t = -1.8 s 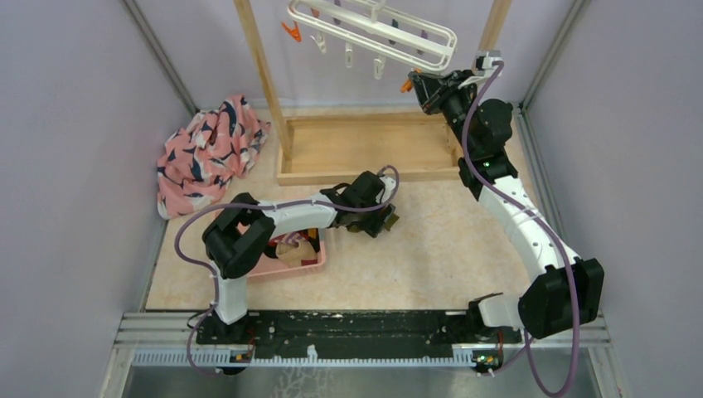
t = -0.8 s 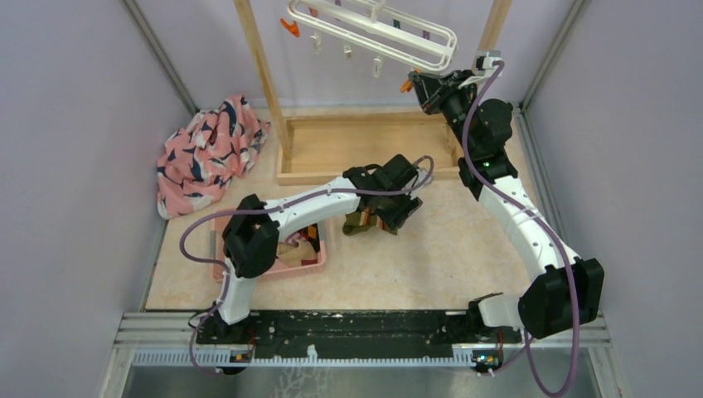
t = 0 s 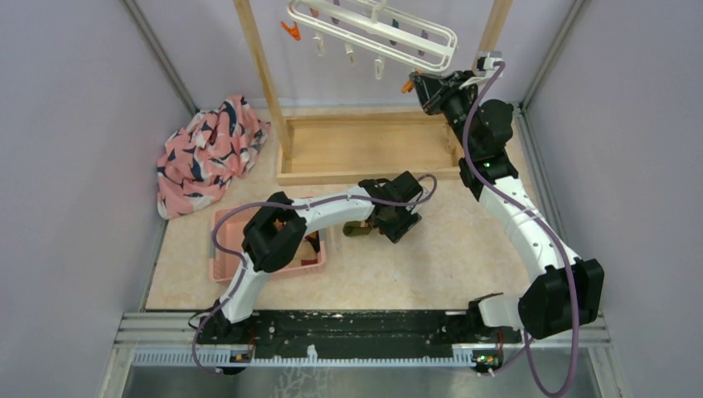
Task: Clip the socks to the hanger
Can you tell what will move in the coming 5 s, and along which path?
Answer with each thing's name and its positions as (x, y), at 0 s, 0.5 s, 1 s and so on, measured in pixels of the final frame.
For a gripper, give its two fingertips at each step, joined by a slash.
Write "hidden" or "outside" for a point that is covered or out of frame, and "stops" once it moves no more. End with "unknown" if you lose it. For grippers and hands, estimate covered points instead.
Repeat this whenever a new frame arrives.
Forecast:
olive green sock: (369, 225) (367, 229) (363, 220) (370, 192) (390, 156) (396, 144) (393, 141) (393, 131) stops
robot's left gripper: (385, 227)/(398, 241) (393, 230)/(393, 230) (377, 201)/(377, 201) (371, 164)/(371, 164) (392, 124)/(392, 124) (398, 114)/(398, 114) (395, 112)/(395, 112) (397, 104)/(397, 104) (397, 95)/(397, 95) (404, 96)/(404, 96) (406, 97)/(406, 97)

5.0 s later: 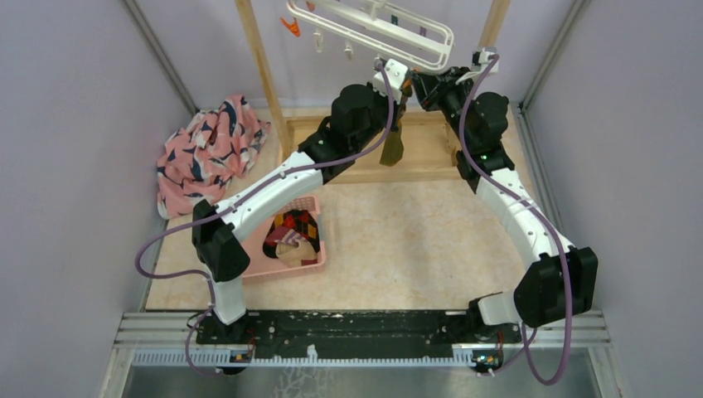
olive green sock: (393, 131) (390, 131) (386, 132) (382, 131) (376, 132) (381, 130) (378, 131) (379, 134) (387, 131) (399, 127) (407, 119)
robot's left gripper: (406, 97)/(406, 97) (404, 98)/(406, 99) (377, 85)/(410, 102) (323, 95)/(360, 107) (314, 107)/(345, 112) (367, 114)/(389, 139) (380, 96)/(404, 122) (376, 76)/(404, 99) (383, 79)/(408, 98) (387, 84)/(401, 94) (408, 100)/(427, 118)
robot's right gripper: (414, 73)/(416, 73) (406, 91)/(421, 92) (415, 99)/(431, 99) (414, 120)/(427, 120) (420, 120)/(420, 120) (421, 120)/(421, 120) (426, 122)/(427, 122) (427, 122)/(427, 122) (428, 121)/(428, 121) (428, 121)/(428, 121) (437, 120)/(440, 121)

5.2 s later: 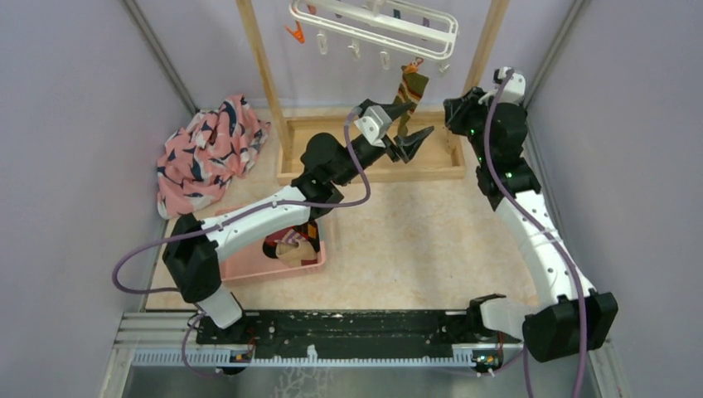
olive green sock: (409, 113) (408, 117) (392, 125) (384, 123) (377, 125) (386, 123) (387, 126) (383, 129) (367, 131) stops
robot's left gripper: (414, 104)/(433, 126) (375, 101)/(399, 125) (367, 104)/(393, 127) (394, 111)/(418, 138) (372, 99)/(407, 120) (374, 88)/(409, 103) (385, 94)/(395, 98) (374, 87)/(379, 89) (389, 99)/(394, 102) stops
robot's right gripper: (447, 101)/(453, 102) (419, 95)/(425, 95) (393, 109)/(399, 109) (426, 124)/(433, 123) (443, 124)/(451, 123) (444, 123)/(451, 123) (441, 124)/(449, 123) (435, 125)/(442, 125) (418, 120)/(431, 116) (390, 96)/(410, 84) (380, 93)/(400, 84)

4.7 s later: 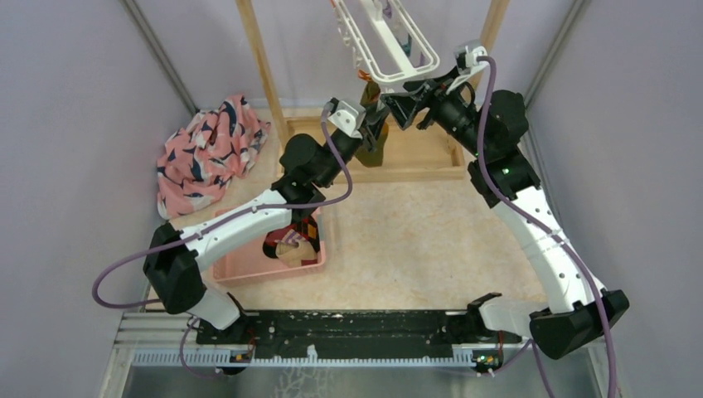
robot's left gripper: (387, 102)/(392, 105) (388, 104)/(392, 107) (388, 103)/(393, 107) (388, 104)/(393, 107) (388, 104)/(392, 107) (387, 105)/(392, 108) (352, 98)/(378, 116) (290, 144)/(319, 145) (273, 226)/(301, 214) (279, 236)/(296, 230) (287, 223)/(287, 223)
robot's right gripper: (382, 94)/(403, 83) (381, 93)/(399, 85) (382, 93)/(397, 86) (382, 93)/(397, 86) (378, 95)/(391, 89) (384, 92)/(385, 92) (386, 90)/(386, 90) (386, 93)/(387, 93) stops

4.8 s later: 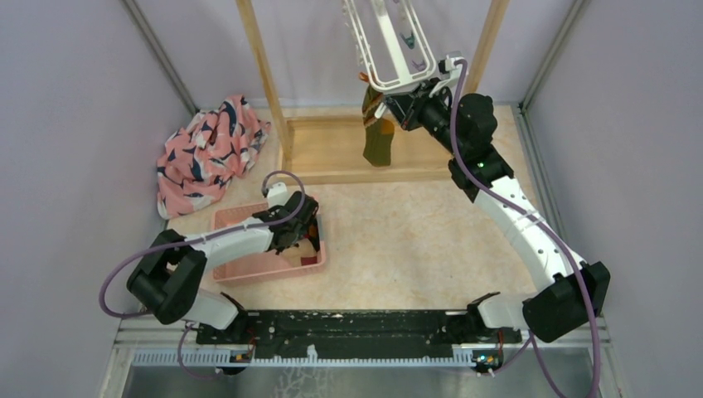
beige and maroon striped sock: (294, 247) (299, 243) (303, 240) (304, 242) (305, 230) (310, 212) (339, 208) (368, 208) (338, 210) (312, 219) (309, 224)
robot's left gripper: (290, 230)/(290, 230) (275, 209)/(293, 200) (273, 229)/(298, 213) (283, 243)/(297, 232) (295, 220)/(295, 220) (307, 209)/(307, 209) (338, 193)/(339, 194) (368, 209)/(368, 209) (322, 175)/(322, 175) (304, 209)/(315, 212) (293, 201)/(317, 205)

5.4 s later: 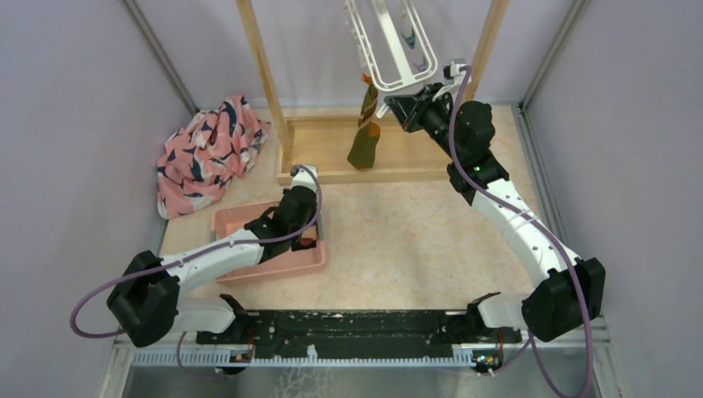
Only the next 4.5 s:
olive green sock: (364, 131) (372, 131) (373, 133) (372, 136) (368, 134) (375, 134) (368, 134) (371, 134) (370, 134) (378, 134)
beige and maroon striped sock: (306, 225) (315, 214) (338, 207) (363, 190) (374, 174) (371, 169) (365, 167) (372, 163) stops
robot's left gripper: (307, 201)/(307, 201) (309, 189)/(309, 189) (346, 195)/(346, 195) (370, 166)/(370, 166) (373, 153)/(373, 153) (374, 141)/(374, 141) (371, 136)/(371, 136) (371, 134)/(371, 134) (377, 131)/(377, 131) (377, 130)/(377, 130)

